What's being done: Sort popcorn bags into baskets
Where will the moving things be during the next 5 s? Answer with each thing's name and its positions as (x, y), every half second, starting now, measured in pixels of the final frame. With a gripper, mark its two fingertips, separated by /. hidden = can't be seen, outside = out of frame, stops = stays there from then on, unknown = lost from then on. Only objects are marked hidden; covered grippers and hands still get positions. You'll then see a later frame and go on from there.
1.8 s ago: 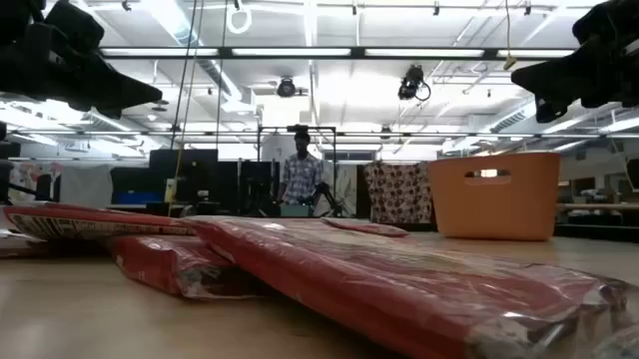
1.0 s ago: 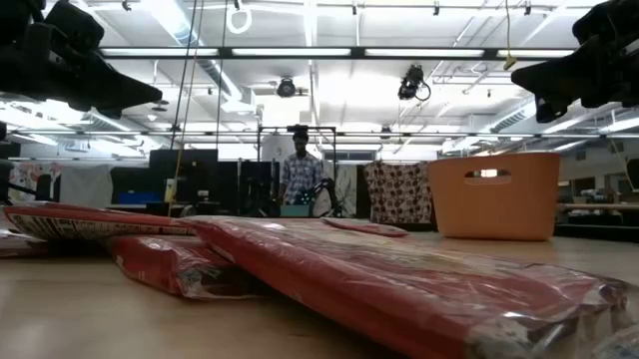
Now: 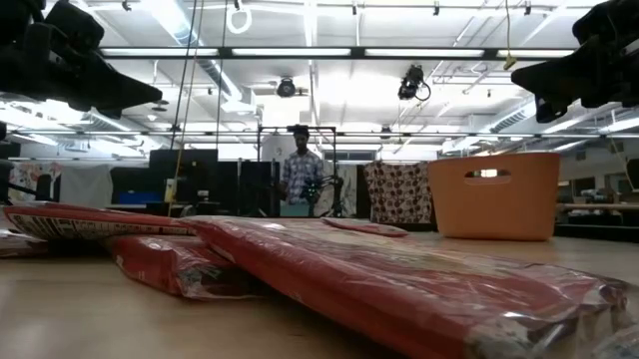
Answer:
robot's left gripper: (162, 96)/(161, 95) (164, 85)/(164, 83) (166, 54)/(165, 51) (164, 44)/(163, 41) (167, 25)/(167, 22) (191, 41)/(190, 33) (195, 47)/(197, 33) (209, 66)/(213, 53) (221, 91)/(227, 74) (225, 59)/(229, 42) (228, 18)/outside
robot's right gripper: (512, 80)/(510, 81) (512, 79)/(510, 81) (499, 88)/(498, 89) (512, 15)/(511, 18) (461, 3)/(460, 6) (366, 29)/(367, 32) (338, 47)/(338, 49) (321, 87)/(321, 88) (329, 138)/(333, 144) (319, 165)/(325, 174) (298, 169)/(300, 179)

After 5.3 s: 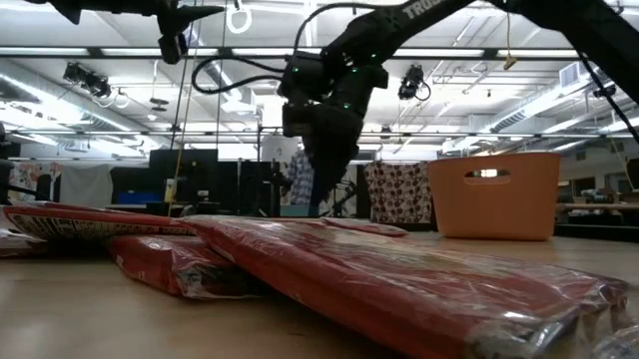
red popcorn bag: (288, 222) (288, 222) (288, 222) (293, 221) (309, 209) (366, 179) (423, 149) (481, 156) (490, 173) hidden hidden
robot's left gripper: (224, 11)/outside (223, 14)/outside (220, 27)/(218, 4) (220, 27)/(218, 4) (222, 33)/(222, 12) (223, 44)/(224, 25) (218, 65)/(222, 49) (218, 66)/(222, 52) (218, 66)/(223, 51) (224, 48)/(225, 31) (232, 65)/(234, 48)
robot's right gripper: (318, 196)/(316, 202) (299, 207)/(304, 211) (304, 227)/(309, 228) (309, 238)/(310, 238) (324, 196)/(324, 196) (377, 153)/(377, 153) (441, 122)/(441, 122) (518, 153)/(519, 152) (525, 167)/(527, 167) (482, 152)/(498, 157) (400, 125)/(410, 132)

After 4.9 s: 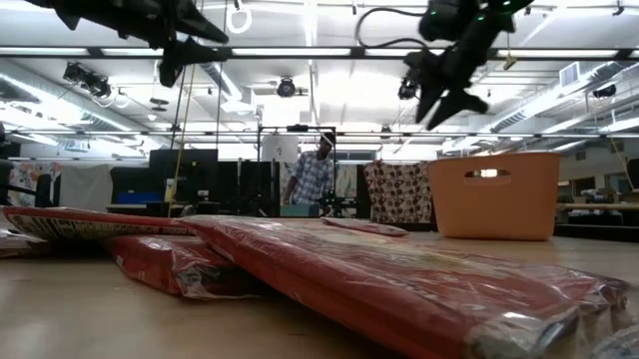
robot's left gripper: (229, 59)/(231, 43) (231, 52)/(233, 35) (217, 60)/(220, 43) (214, 54)/(216, 36) (212, 56)/(215, 38) (212, 56)/(215, 38) (213, 56)/(215, 38) (212, 56)/(214, 39) (211, 60)/(214, 43) (211, 64)/(215, 47) (210, 66)/(214, 49)
robot's right gripper: (413, 122)/(423, 129) (357, 158)/(364, 163) (332, 202)/(347, 198) (346, 234)/(355, 225) (358, 231)/(359, 230) (364, 193)/(364, 193) (363, 170)/(364, 170) (358, 183)/(367, 186) (373, 210)/(385, 217) (378, 224)/(387, 228) (377, 234)/(379, 235)

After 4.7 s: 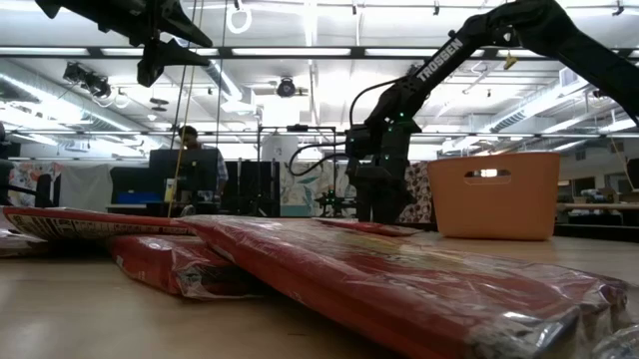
red popcorn bag: (370, 227) (372, 223) (374, 219) (378, 196) (404, 161) (461, 168) hidden hidden hidden hidden hidden
robot's left gripper: (211, 64)/(215, 47) (209, 66)/(213, 50) (209, 66)/(213, 50) (209, 66)/(213, 50) (209, 69)/(214, 53) (208, 71)/(214, 57) (208, 72)/(214, 58) (209, 69)/(214, 53) (221, 98)/(227, 85) (227, 90)/(232, 74) (243, 27)/(242, 3)
robot's right gripper: (376, 229)/(383, 233) (379, 232)/(380, 233) (390, 211)/(391, 212) (392, 185)/(393, 185) (415, 146)/(416, 146) (475, 148)/(476, 148) (507, 177)/(510, 177) (492, 167)/(506, 170) (411, 116)/(419, 123) (350, 127)/(353, 131) (329, 187)/(326, 182)

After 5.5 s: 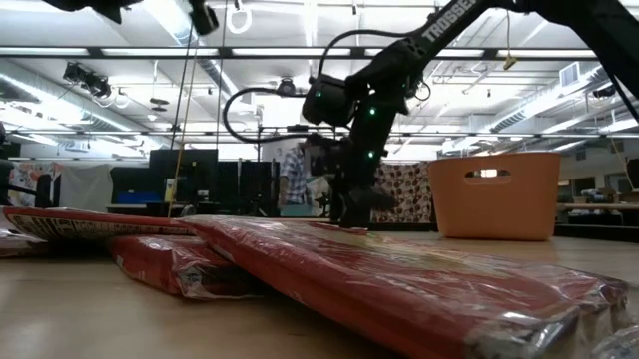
red popcorn bag: (321, 228) (321, 228) (321, 228) (326, 229) (334, 203) (345, 177) (370, 155) (407, 132) hidden hidden hidden
robot's left gripper: outside outside outside outside outside (237, 65)/(240, 48) (236, 69)/(239, 53) (235, 72)/(239, 57) stops
robot's right gripper: (342, 231)/(334, 220) (329, 228)/(322, 217) (326, 237)/(320, 227) (321, 235)/(320, 234) (340, 193)/(340, 193) (346, 145)/(346, 145) (363, 121)/(363, 121) (413, 101)/(413, 101) (459, 108)/(459, 108) (484, 165)/(486, 166) (505, 199)/(506, 199)

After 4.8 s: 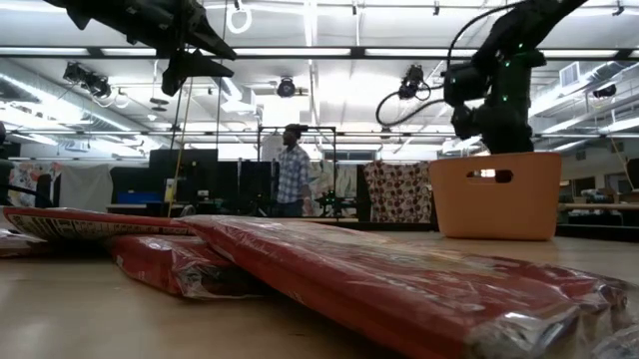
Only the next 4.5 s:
orange plastic basket: (495, 196) (495, 196) (495, 196) (495, 196) (495, 197) (500, 197) (504, 197) (508, 197) (546, 197) (546, 197)
robot's right gripper: (500, 184)/(503, 187) (506, 219)/(504, 217) (478, 189)/(478, 187) (489, 212)/(491, 210) (492, 218)/(492, 212) (492, 214)/(492, 210) (493, 211)/(493, 211) (492, 176)/(492, 176) (517, 180)/(518, 180) (495, 200)/(502, 200)

